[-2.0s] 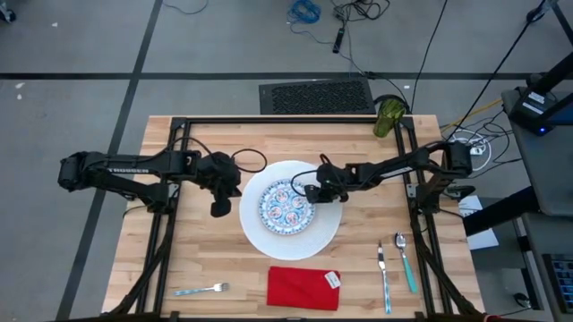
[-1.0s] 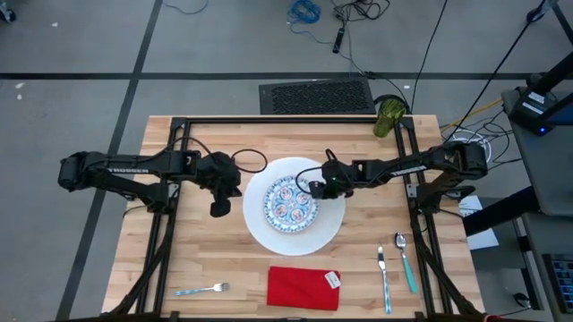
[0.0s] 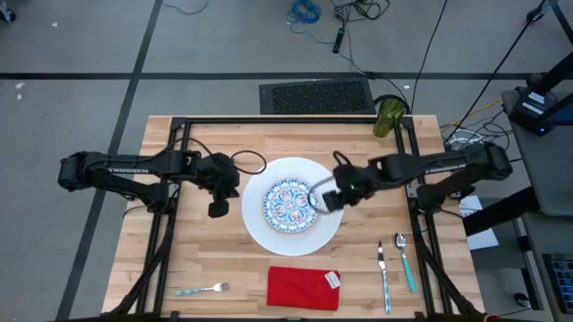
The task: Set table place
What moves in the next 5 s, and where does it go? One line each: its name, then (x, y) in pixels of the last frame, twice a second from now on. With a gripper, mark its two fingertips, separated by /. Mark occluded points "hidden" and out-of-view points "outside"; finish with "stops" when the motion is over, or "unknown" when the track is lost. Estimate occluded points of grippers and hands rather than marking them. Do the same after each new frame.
knife with patterned blue handle: (384, 276) (384, 276) (384, 276) (384, 276) (384, 276) (383, 276) (378, 270) (356, 237) (328, 199) stops
robot's right gripper: (327, 207)/(334, 204) (340, 240)/(349, 239) (368, 280)/(378, 280) (373, 289)/(382, 289) (383, 282)/(392, 281) (380, 287)/(388, 286) (388, 282)/(388, 282) (359, 254)/(360, 254) (327, 201)/(328, 201) (325, 204)/(325, 203) (323, 208)/(323, 208)

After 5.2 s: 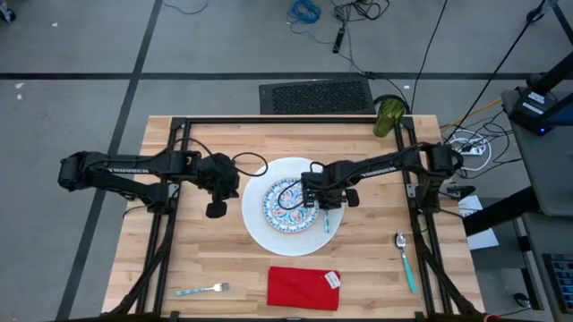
spoon with teal handle: (406, 261) (406, 261) (406, 261) (406, 261) (406, 261) (406, 261) (404, 262) (402, 263) (376, 250) (346, 213) (337, 201)
robot's right gripper: (325, 209)/(326, 209) (323, 208)/(326, 208) (324, 205)/(327, 205) (361, 236)/(364, 236) (394, 267)/(396, 267) (403, 259)/(407, 257) (402, 258)/(406, 256) (402, 259)/(403, 258) (376, 251)/(376, 251) (344, 210)/(345, 210) (333, 193)/(333, 193)

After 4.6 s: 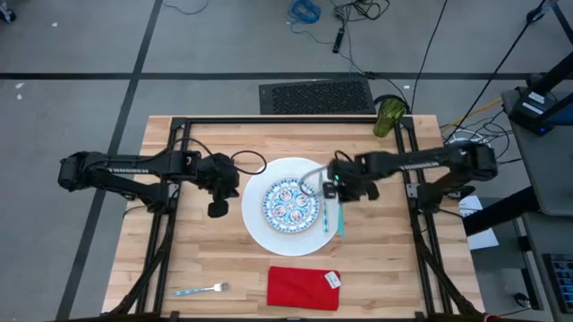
robot's right gripper: (340, 203)/(341, 203) (333, 196)/(333, 196) (333, 197)/(333, 197) (332, 196)/(333, 196) (331, 195)/(334, 195) (338, 192)/(340, 192) (336, 193)/(336, 193) (333, 194)/(333, 194) (330, 198)/(336, 198) (331, 195)/(335, 195) (332, 194)/(334, 193)

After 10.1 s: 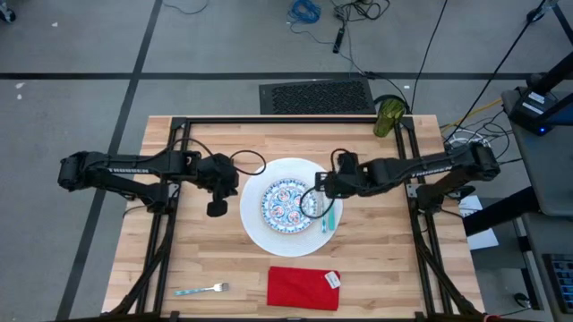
folded red napkin: (304, 288) (304, 288) (304, 288) (304, 288) (304, 288) (304, 288) (304, 288) (304, 288) (303, 289) (293, 278) (257, 231)
robot's left gripper: (237, 194)/(237, 194) (223, 203)/(223, 203) (218, 227)/(218, 227) (245, 236)/(245, 236) (267, 239)/(267, 240) (288, 254)/(286, 263) (296, 270)/(294, 280) (298, 270)/(296, 283) (298, 271)/(297, 279) (296, 275)/(296, 275) (277, 234)/(277, 234)
robot's right gripper: (328, 179)/(333, 179) (316, 193)/(317, 192) (313, 200)/(313, 200) (318, 222)/(318, 222) (326, 232)/(326, 232) (345, 226)/(345, 226) (346, 227)/(346, 227) (346, 230)/(346, 230) (346, 230)/(346, 230) (348, 229)/(348, 229) (350, 219)/(350, 219)

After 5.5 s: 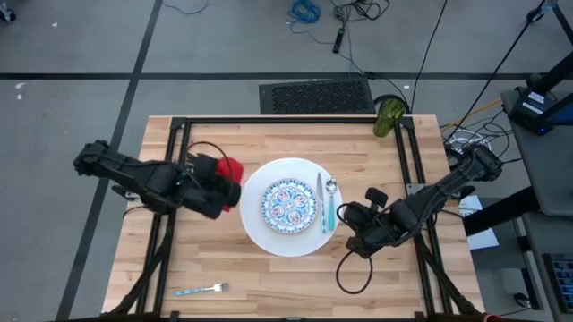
folded red napkin: (222, 183) (231, 186) (239, 189) (240, 199) (239, 201) (239, 201) (239, 201) (239, 201) (239, 202) (239, 204) (240, 207)
robot's left gripper: (229, 176)/(229, 176) (229, 173)/(229, 173) (237, 186)/(237, 186) (238, 200)/(238, 200) (233, 203)/(237, 202) (222, 200)/(231, 202) (242, 221)/(243, 231) (244, 224)/(243, 234) (243, 224)/(243, 234) (244, 226)/(244, 226) (251, 229)/(251, 229)

